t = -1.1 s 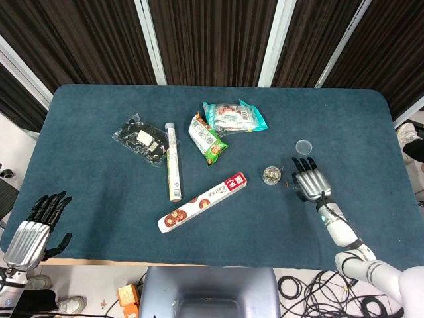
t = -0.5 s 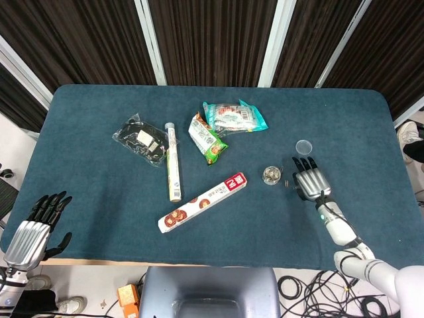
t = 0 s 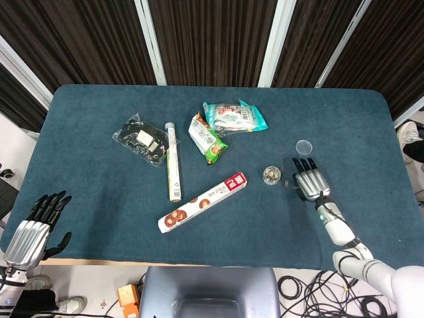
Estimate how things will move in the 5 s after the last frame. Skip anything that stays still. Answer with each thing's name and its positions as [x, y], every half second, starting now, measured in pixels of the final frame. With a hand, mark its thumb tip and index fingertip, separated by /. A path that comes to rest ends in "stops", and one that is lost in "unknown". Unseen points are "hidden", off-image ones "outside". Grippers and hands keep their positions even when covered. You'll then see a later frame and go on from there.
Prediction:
small metal paper clip: [296, 189] [296, 189] [292, 182] [280, 174] hidden hidden hidden hidden hidden hidden hidden
right robot hand: [297, 188]/[295, 178] [297, 189]/[295, 178] [293, 182]/[290, 171] [281, 175]/[278, 162] [276, 175]/[273, 162] [289, 177]/[286, 163] [309, 180]/[305, 165] [307, 184]/[304, 170] [303, 185]/[300, 171] [298, 187]/[293, 173] [298, 187]/[293, 173]

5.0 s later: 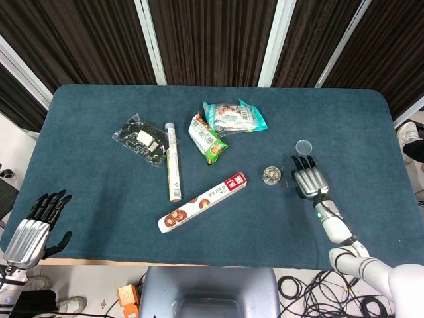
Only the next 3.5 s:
right robot hand: [298, 187]/[293, 173] [296, 185]/[292, 172] [296, 184]/[292, 173] [295, 183]/[292, 174] [294, 181]/[291, 171] [283, 175]/[280, 163] [276, 173]/[273, 160] [298, 188]/[293, 165]

